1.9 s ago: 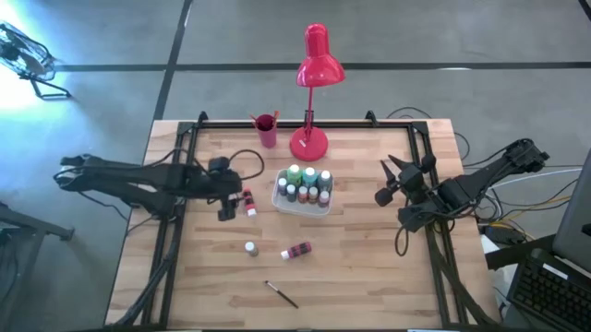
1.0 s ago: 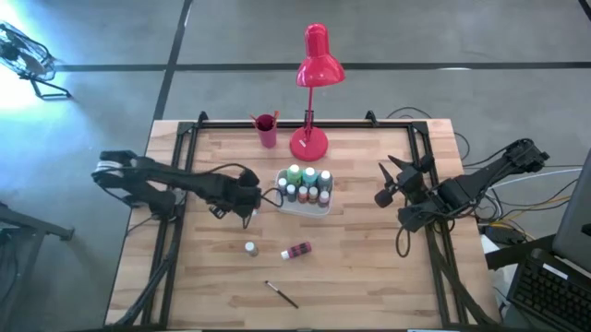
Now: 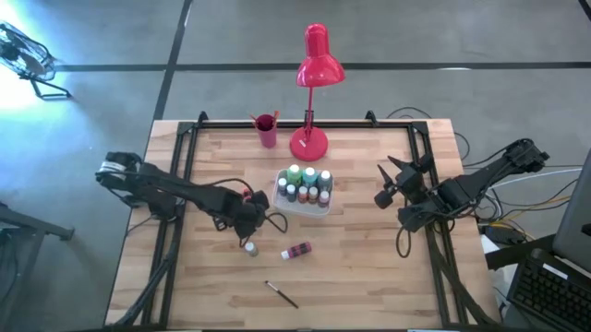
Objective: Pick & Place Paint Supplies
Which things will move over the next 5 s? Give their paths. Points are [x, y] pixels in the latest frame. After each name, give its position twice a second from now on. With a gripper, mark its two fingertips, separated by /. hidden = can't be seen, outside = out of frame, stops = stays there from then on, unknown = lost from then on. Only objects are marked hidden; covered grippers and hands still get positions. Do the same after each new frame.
red paint bottle: [248, 202] [249, 202] [250, 202] [250, 202] [252, 203] hidden [277, 216] [285, 201] [286, 194] [281, 188] [283, 189]
robot's left gripper: [256, 208]/[243, 215] [255, 210]/[244, 215] [252, 207]/[241, 210] [251, 209]/[242, 210] [256, 211]/[248, 214] [272, 225]/[267, 231] [283, 215]/[279, 223] [289, 196]/[287, 206] [291, 183]/[292, 192] [280, 177]/[283, 185] [283, 178]/[286, 186]

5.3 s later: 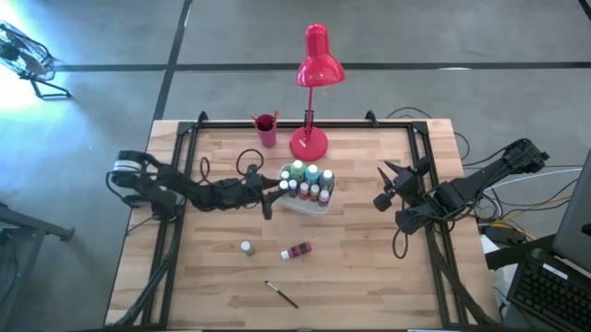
robot's left gripper: [284, 182]/[287, 189] [284, 181]/[288, 188] [283, 180]/[288, 189] [271, 171]/[275, 182] [264, 165]/[268, 176] [264, 165]/[268, 176] [264, 165]/[268, 176] [267, 172]/[269, 184] [264, 207]/[264, 219] [248, 237]/[249, 250] [257, 256]/[255, 269]

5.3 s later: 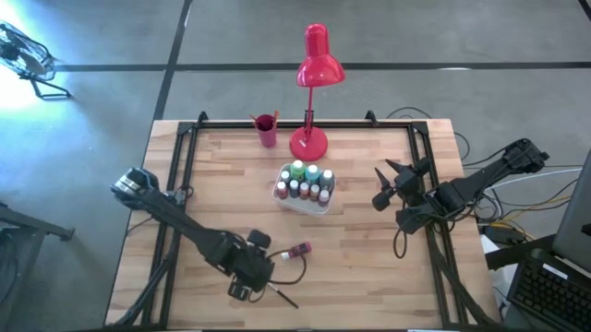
black paintbrush: [282, 294] [282, 294] [282, 294] [282, 294] [283, 291] [277, 276] [286, 242] [298, 210] [327, 209] [340, 210] [345, 209]
robot's left gripper: [263, 264]/[258, 276] [266, 269]/[259, 279] [271, 279]/[264, 290] [272, 278]/[266, 287] [267, 279]/[265, 282] [260, 277]/[260, 277] [273, 235]/[273, 235] [284, 199]/[284, 199] [317, 195]/[317, 195] [336, 195]/[336, 195] [339, 192]/[339, 192]
robot's right gripper: [376, 168]/[385, 160] [376, 168]/[384, 161] [376, 169]/[382, 164] [375, 170]/[381, 165] [375, 171]/[381, 165] [375, 170]/[381, 165] [360, 191]/[363, 186] [348, 213]/[348, 203] [342, 209]/[341, 199] [348, 209]/[347, 199] [342, 213]/[341, 201]

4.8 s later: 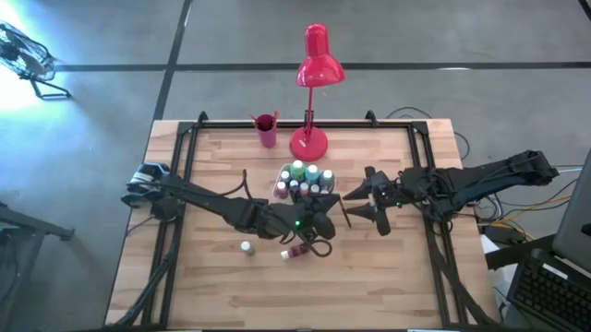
black paintbrush: [344, 210] [345, 207] [350, 204] [353, 193] [347, 193] [344, 188] [341, 188] [340, 188] [333, 184] [306, 164] [278, 144]
robot's left gripper: [338, 194]/[338, 194] [339, 191]/[339, 191] [334, 187]/[332, 186] [321, 190]/[321, 194] [326, 177]/[326, 182] [339, 173]/[338, 187] [346, 181]/[344, 195] [347, 180]/[345, 192] [346, 184]/[346, 185] [338, 179]/[338, 180] [285, 142]/[285, 143]
robot's right gripper: [345, 210]/[343, 199] [338, 213]/[337, 205] [341, 207]/[341, 206] [349, 189]/[349, 188] [342, 196]/[342, 195] [337, 191]/[337, 190] [333, 188]/[333, 188] [333, 188]/[333, 187] [333, 188]/[333, 187] [339, 195]/[340, 184] [350, 197]/[352, 183]

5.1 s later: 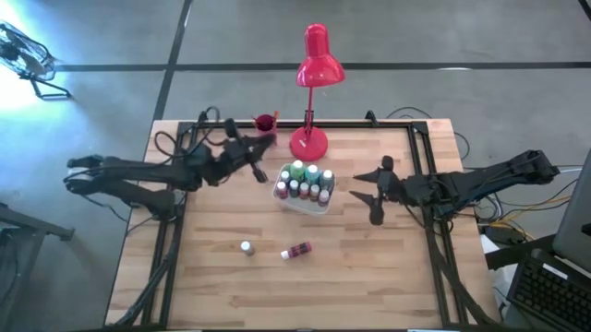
black paintbrush: [272, 140] [255, 115] [265, 111] [265, 114] [268, 119] [268, 123] stops
robot's left gripper: [277, 136]/[277, 136] [256, 112]/[257, 113] [266, 105]/[266, 105] [266, 107]/[266, 107] [268, 113]/[268, 113] [266, 111]/[270, 114] [269, 118]/[272, 122] [255, 170]/[257, 175] [250, 213]/[250, 218] [230, 241]/[230, 246] [231, 240]/[232, 249]
robot's right gripper: [350, 192]/[353, 179] [350, 179]/[355, 169] [350, 179]/[354, 169] [351, 179]/[354, 170] [350, 180]/[355, 169] [350, 179]/[354, 170] [351, 178]/[354, 171] [342, 193]/[343, 186] [329, 205]/[329, 198] [328, 204]/[329, 195] [328, 200]/[330, 190]

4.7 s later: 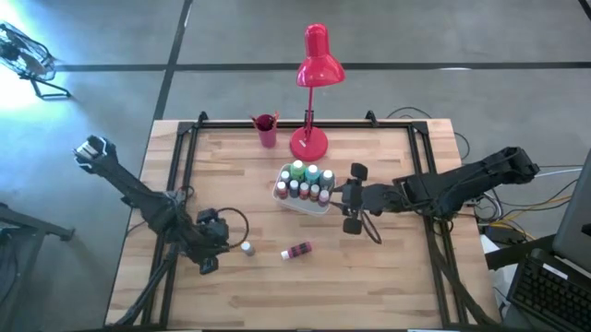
gray paint bottle: [248, 248] [248, 248] [248, 248] [248, 248] [248, 248] [255, 244] [275, 200] [284, 192] [288, 195] stops
robot's left gripper: [228, 246]/[228, 251] [232, 239]/[232, 252] [242, 240]/[241, 254] [249, 240]/[247, 255] [250, 241]/[248, 253] [254, 243]/[253, 251] [281, 198]/[282, 206] [285, 184]/[287, 191] [289, 188]/[291, 195] [288, 190]/[291, 198] [286, 190]/[289, 205]
robot's right gripper: [329, 201]/[330, 192] [328, 199]/[329, 189] [327, 197]/[329, 189] [327, 198]/[329, 188] [328, 197]/[329, 190] [328, 195]/[329, 191] [349, 178]/[351, 175] [361, 173]/[363, 169] [361, 175]/[364, 170] [361, 174]/[363, 172] [357, 179]/[360, 174]

